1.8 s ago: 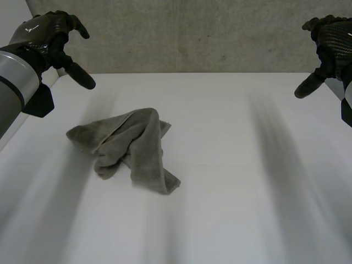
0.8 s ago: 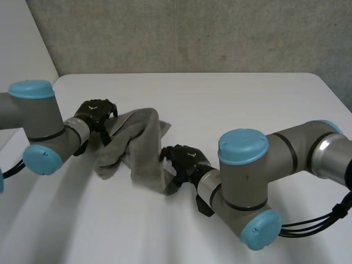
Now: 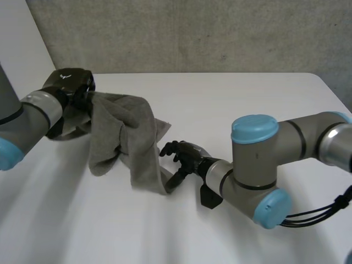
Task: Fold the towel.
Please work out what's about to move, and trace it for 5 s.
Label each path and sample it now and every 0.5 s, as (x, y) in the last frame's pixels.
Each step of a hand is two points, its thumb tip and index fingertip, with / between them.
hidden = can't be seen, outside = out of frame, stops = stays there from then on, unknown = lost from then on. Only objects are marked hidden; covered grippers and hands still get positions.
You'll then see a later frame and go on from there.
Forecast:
gray towel: (123, 135) (125, 125) (149, 107) (179, 119) (172, 163) (175, 164) (179, 164) (180, 164) (181, 163) (184, 147) (192, 106)
left robot hand: (88, 107)/(92, 94) (84, 103)/(89, 90) (91, 75)/(97, 61) (107, 83)/(116, 66) (117, 157)/(128, 141) (128, 164)/(138, 152) (131, 161)/(135, 150) (119, 160)/(122, 149) (106, 158)/(110, 148) (98, 137)/(103, 129) (96, 86)/(103, 84)
right robot hand: (167, 190)/(161, 155) (179, 132)/(175, 108) (204, 82)/(198, 66) (235, 106)/(222, 92) (238, 180)/(224, 168) (235, 187)/(223, 177) (237, 190)/(226, 180) (240, 193)/(231, 177) (244, 195)/(237, 174) (250, 174)/(243, 149) (260, 118)/(252, 94)

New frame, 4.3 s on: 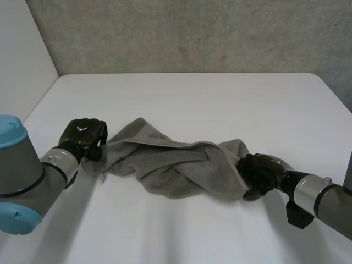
gray towel: (181, 163) (189, 122) (196, 81) (201, 60) (193, 119) (183, 144) (188, 131) (184, 132) (182, 128) (180, 133) (180, 133)
left robot hand: (99, 157)/(103, 147) (97, 107)/(103, 102) (94, 56)/(103, 58) (89, 31)/(99, 35) (75, 107)/(78, 98) (81, 136)/(84, 129) (61, 108)/(64, 102) (90, 105)/(94, 97) (97, 104)/(100, 86) (95, 118)/(99, 97) (91, 140)/(98, 124)
right robot hand: (246, 197)/(240, 172) (256, 140)/(248, 116) (266, 84)/(257, 61) (275, 51)/(266, 31) (283, 115)/(275, 106) (276, 171)/(266, 162) (288, 116)/(281, 108) (265, 115)/(255, 105) (264, 108)/(252, 85) (268, 127)/(252, 92) (278, 154)/(266, 134)

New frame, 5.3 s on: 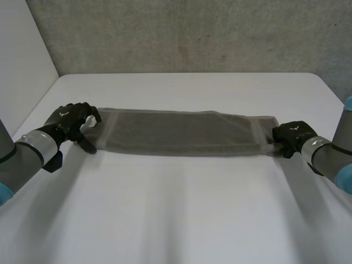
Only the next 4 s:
gray towel: (180, 134) (203, 135) (195, 138) (192, 139) (192, 139) (192, 139) (191, 139) (189, 140) (188, 140)
left robot hand: (94, 152)/(100, 121) (88, 151)/(93, 116) (88, 156)/(95, 119) (147, 141)/(156, 110) (156, 143)/(166, 120) (153, 144)/(162, 130) (152, 139)/(159, 129) (142, 148)/(151, 133) (131, 164)/(144, 144)
right robot hand: (281, 152)/(276, 141) (258, 86)/(250, 73) (247, 131)/(229, 104) (255, 172)/(235, 130) (258, 180)/(238, 136) (259, 182)/(238, 138) (258, 181)/(238, 137) (253, 175)/(235, 131) (246, 170)/(230, 128)

